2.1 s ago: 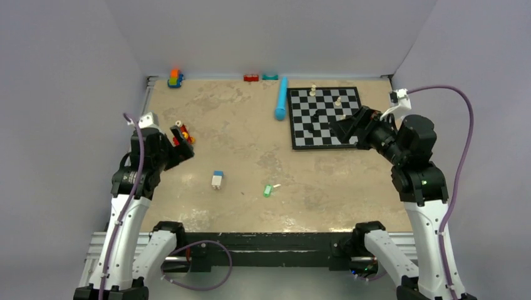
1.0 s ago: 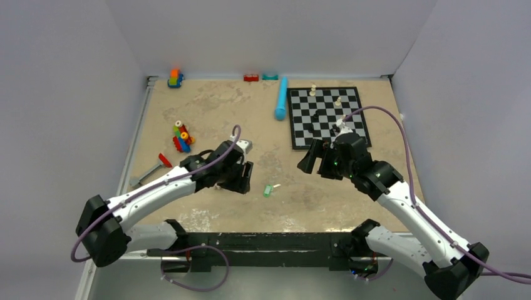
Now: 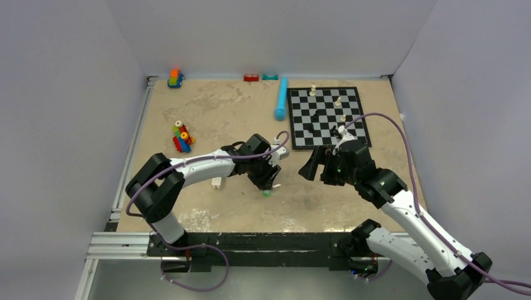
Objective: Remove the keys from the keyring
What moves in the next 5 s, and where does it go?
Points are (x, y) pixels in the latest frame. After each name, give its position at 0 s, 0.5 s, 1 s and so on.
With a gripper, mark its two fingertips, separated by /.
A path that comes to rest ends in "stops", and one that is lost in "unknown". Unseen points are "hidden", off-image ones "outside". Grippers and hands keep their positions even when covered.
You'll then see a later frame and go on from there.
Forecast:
silver key on ring with green tag: (270, 190) (270, 190) (271, 188) (271, 185) (273, 182) (278, 176) (281, 161) (283, 150) (284, 141) (287, 138) (289, 136)
robot's left gripper: (264, 181)/(270, 188) (264, 183)/(269, 188) (267, 184)/(269, 186) (267, 185)/(267, 185) (271, 183)/(271, 183) (276, 176)/(276, 176) (275, 160)/(275, 160) (276, 148)/(276, 148) (278, 141)/(278, 141) (282, 138)/(282, 138) (283, 137)/(283, 137)
robot's right gripper: (300, 171)/(320, 175) (299, 173)/(320, 177) (298, 175)/(318, 178) (298, 175)/(318, 178) (298, 174)/(318, 177) (296, 169)/(313, 169) (303, 155)/(311, 154) (309, 149)/(312, 149) (307, 145)/(309, 146) (299, 140)/(301, 142) (290, 137)/(292, 139)

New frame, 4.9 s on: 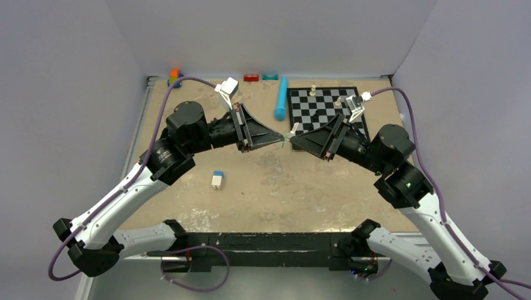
silver key on ring with green tag: (289, 136) (287, 135) (288, 134) (288, 134) (286, 134) (285, 133) (283, 131) (281, 128) (280, 129) (280, 132) (280, 135)
robot's left gripper: (283, 137)/(283, 137) (283, 137)/(283, 137) (283, 136)/(283, 136) (283, 136)/(283, 136) (282, 136)/(282, 136) (282, 134)/(282, 134) (281, 133)/(281, 133) (271, 125)/(271, 125) (265, 126)/(265, 126) (243, 122)/(246, 128) (267, 141)/(270, 145)
robot's right gripper: (291, 138)/(293, 140) (286, 136)/(287, 137) (285, 134)/(288, 137) (289, 132)/(291, 134) (289, 134)/(290, 134) (291, 135)/(291, 135) (290, 134)/(290, 134) (285, 130)/(285, 130) (284, 127)/(284, 127) (292, 131)/(292, 131) (284, 135)/(284, 135)

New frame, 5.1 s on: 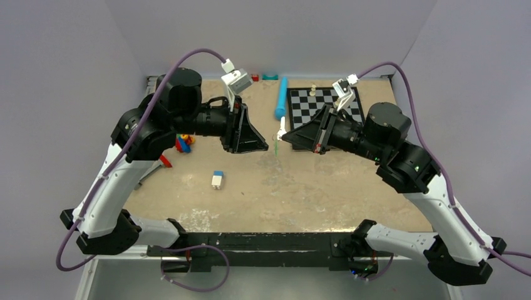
silver key on ring with green tag: (280, 136) (278, 137) (276, 138) (275, 139) (273, 139) (272, 139) (275, 133) (277, 128) (280, 124) stops
robot's left gripper: (265, 141)/(268, 146) (268, 141)/(270, 144) (269, 137)/(272, 142) (269, 135)/(272, 141) (273, 138)/(274, 140) (272, 138)/(272, 139) (274, 132)/(275, 133) (275, 127)/(275, 127) (277, 121)/(277, 121) stops
robot's right gripper: (283, 135)/(284, 135) (280, 136)/(280, 136) (279, 138)/(279, 138) (278, 138)/(278, 138) (278, 138)/(278, 138) (277, 137)/(277, 137) (278, 132)/(278, 132) (280, 127)/(280, 127) (282, 123)/(282, 123) stops

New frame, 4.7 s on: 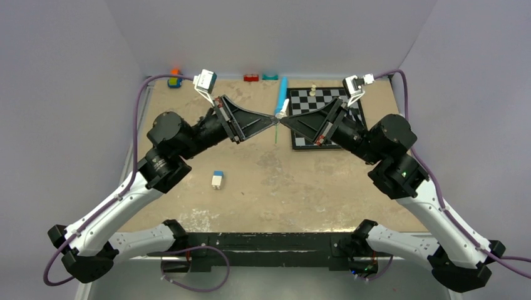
silver key on ring with green tag: (280, 121) (280, 120) (280, 120) (276, 122) (271, 124) (270, 126) (271, 129) (272, 132) (278, 133) (274, 138) (274, 139)
robot's left gripper: (276, 117)/(276, 117) (275, 118)/(275, 118) (275, 116)/(275, 116) (270, 119)/(270, 119) (265, 121)/(265, 121) (262, 119)/(262, 118) (251, 113)/(249, 108) (233, 118)/(235, 114) (204, 124)/(214, 133) (236, 144)/(245, 155) (258, 132)/(265, 142)
robot's right gripper: (282, 120)/(282, 120) (281, 120)/(281, 120) (281, 119)/(281, 119) (277, 121)/(277, 121) (273, 124)/(273, 124) (272, 125)/(272, 125) (273, 129)/(273, 129) (275, 133)/(275, 133) (281, 134)/(282, 134) (277, 140)/(277, 140) (278, 139)/(278, 139)

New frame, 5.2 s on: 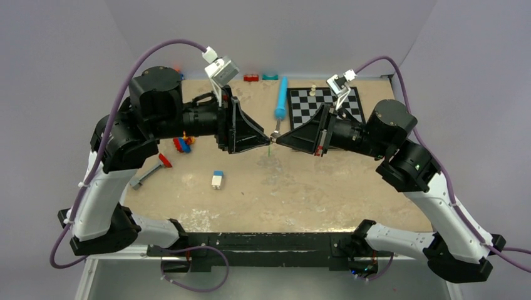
silver key on ring with green tag: (274, 138) (273, 139) (270, 140) (270, 138) (268, 132) (265, 126) (260, 118) (261, 116) (274, 130) stops
robot's left gripper: (264, 131)/(270, 140) (269, 134)/(274, 141) (274, 136)/(275, 136) (274, 135)/(274, 135) (271, 127)/(271, 127) (268, 121)/(268, 121) (260, 112)/(260, 112) (259, 112)/(259, 112) (281, 127)/(281, 127) stops
robot's right gripper: (278, 139)/(278, 139) (278, 140)/(278, 140) (277, 138)/(277, 138) (276, 137)/(276, 136) (276, 129)/(276, 129) (274, 124)/(274, 124) (275, 121)/(275, 121) (287, 125)/(289, 123) (276, 128)/(278, 126) (279, 131)/(281, 127) (281, 128)/(281, 127)

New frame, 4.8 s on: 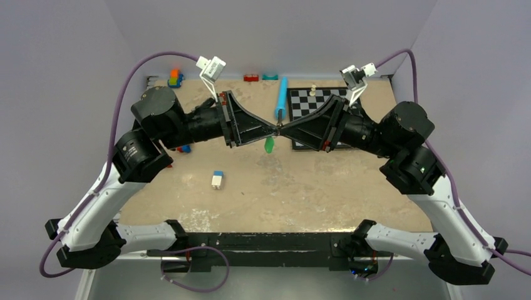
silver key on ring with green tag: (274, 133) (274, 131) (276, 133) (277, 135) (278, 136) (277, 137) (277, 135) (278, 132) (280, 129) stops
robot's left gripper: (277, 128)/(277, 128) (278, 127)/(278, 127) (277, 124)/(283, 128) (271, 120)/(274, 125) (265, 130)/(269, 136) (269, 134)/(272, 140) (273, 136)/(275, 139) (275, 138)/(275, 138) (275, 136)/(275, 136) (276, 131)/(276, 131) (276, 127)/(276, 127)

